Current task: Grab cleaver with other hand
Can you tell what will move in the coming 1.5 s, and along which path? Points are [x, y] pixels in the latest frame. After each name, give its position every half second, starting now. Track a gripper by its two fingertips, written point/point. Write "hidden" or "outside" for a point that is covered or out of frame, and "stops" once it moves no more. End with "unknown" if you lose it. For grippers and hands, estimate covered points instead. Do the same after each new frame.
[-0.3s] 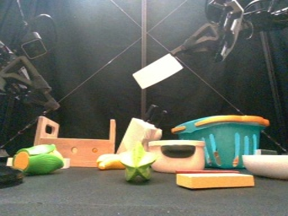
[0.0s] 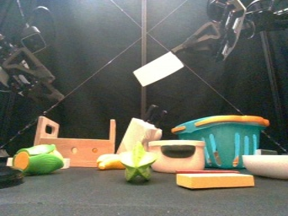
cleaver with black handle: [164, 64] [159, 51] [159, 51] [158, 57]
left gripper: [54, 79]/[63, 97] [99, 46]/[105, 65] [135, 53]/[135, 69] [141, 60]/[140, 63]
right gripper: [182, 45]/[184, 48] [181, 33]/[182, 36] [181, 33]/[182, 36] [181, 41]/[182, 44]

